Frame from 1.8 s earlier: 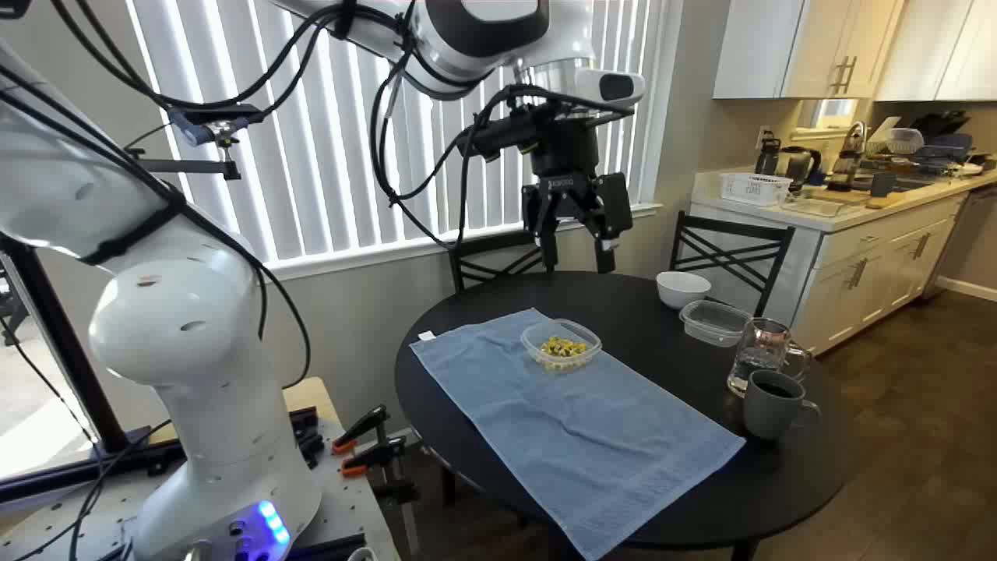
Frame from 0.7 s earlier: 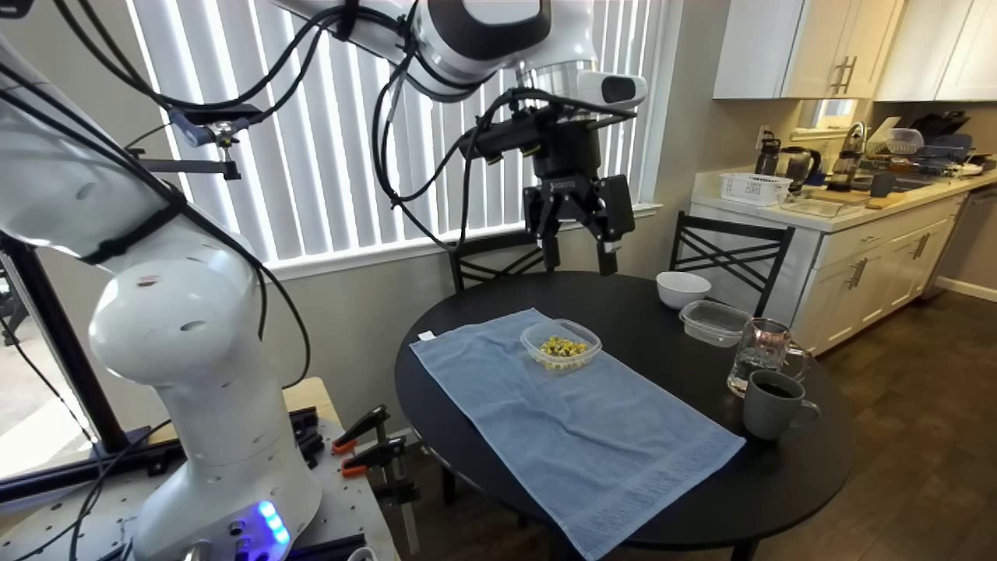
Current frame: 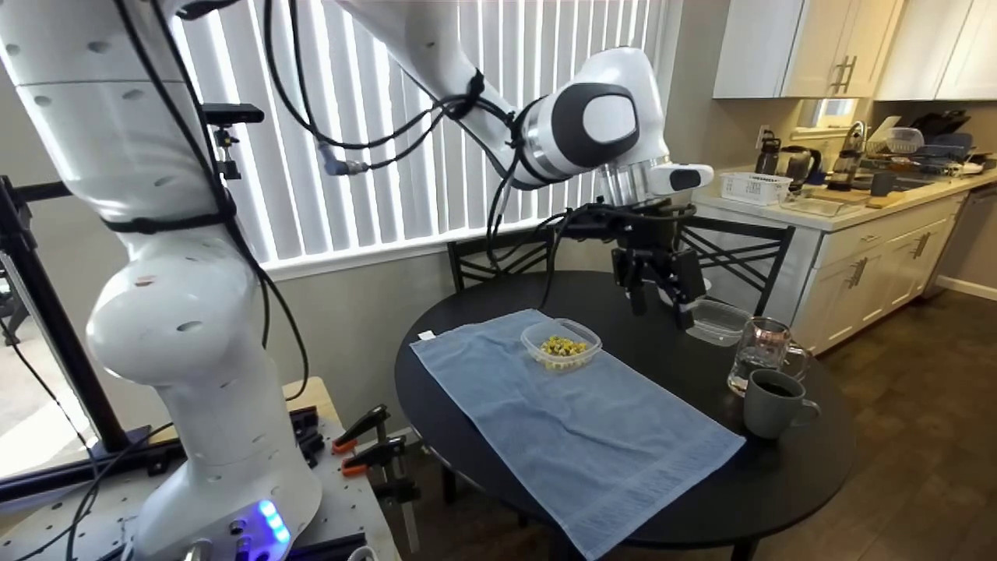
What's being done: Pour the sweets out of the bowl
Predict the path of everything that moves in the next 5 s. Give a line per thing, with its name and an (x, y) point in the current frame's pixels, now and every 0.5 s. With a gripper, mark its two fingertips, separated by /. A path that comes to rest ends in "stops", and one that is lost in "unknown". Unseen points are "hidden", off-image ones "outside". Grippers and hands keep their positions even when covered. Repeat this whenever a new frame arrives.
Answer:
gripper: (684, 328)/(643, 316) (668, 304)/(638, 289) (625, 281)/(600, 259) (615, 281)/(589, 259) (618, 283)/(596, 261) (623, 299)/(616, 278) (609, 300)/(616, 285) (575, 294)/(591, 290) (562, 324)/(580, 321) (572, 330)/(585, 327) (579, 331)/(584, 330)

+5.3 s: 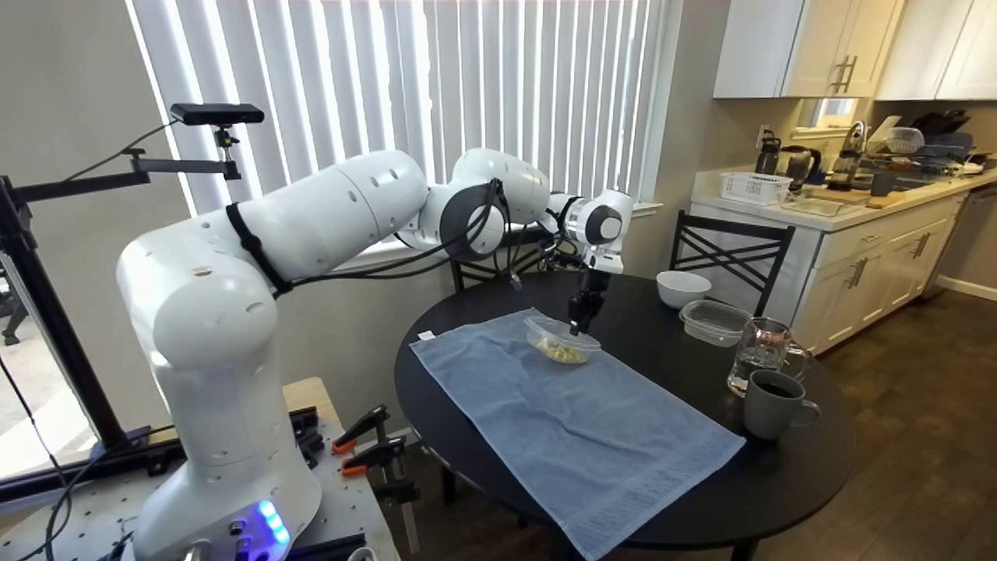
clear plastic bowl: (561, 341) (556, 347) (556, 347) (557, 349) (561, 352) (581, 345) (607, 317) (620, 301) (627, 293) (635, 286) (644, 288)
yellow wrapped sweets: (561, 351) (558, 352) (558, 352) (559, 353) (562, 357) (583, 351) (608, 323) (620, 309) (625, 305) (631, 301) (640, 304)
gripper: (575, 335)/(583, 333) (574, 336)/(590, 332) (573, 335)/(591, 330) (567, 343)/(579, 340) (576, 346)/(579, 345) (594, 339)/(595, 338) (624, 304)/(625, 304) (639, 275)/(640, 274) (645, 259)/(646, 258) (640, 274)/(641, 273) (636, 308)/(636, 308)

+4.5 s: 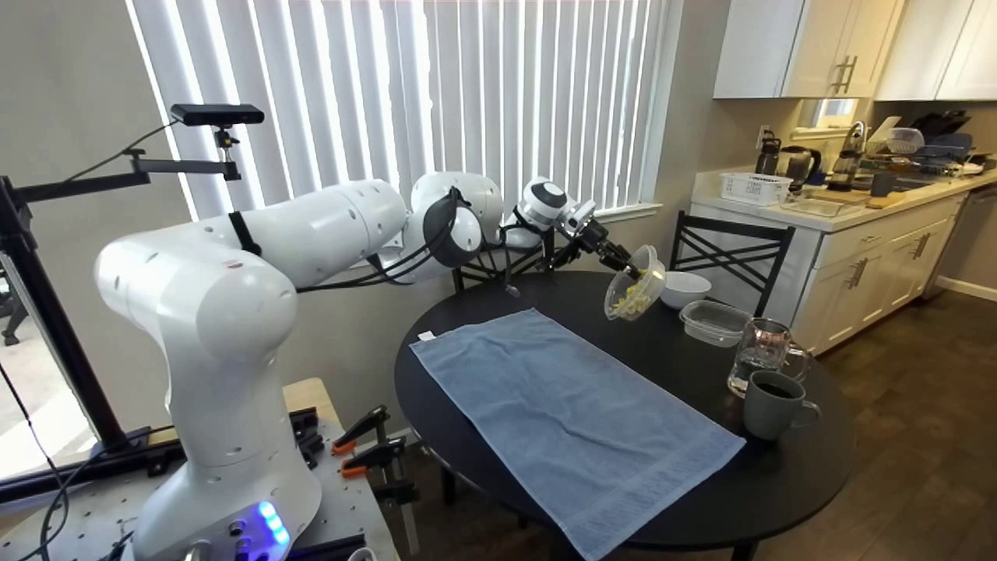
clear plastic bowl: (636, 285) (644, 288) (653, 291) (660, 285) (667, 279) (671, 275) (665, 277) (664, 276) (661, 278) (656, 282) (650, 294)
yellow wrapped sweets: (631, 301) (641, 305) (651, 309) (649, 311) (647, 314) (639, 324) (617, 355) (614, 364) stops
gripper: (640, 277)/(640, 276) (636, 309)/(636, 309) (649, 296)/(649, 297) (658, 300)/(658, 301) (663, 289)/(663, 289) (673, 274)/(674, 274) (672, 268)/(673, 268) (677, 259)/(678, 259) (685, 259)/(687, 258) (681, 264)/(682, 262) (676, 276)/(678, 275)

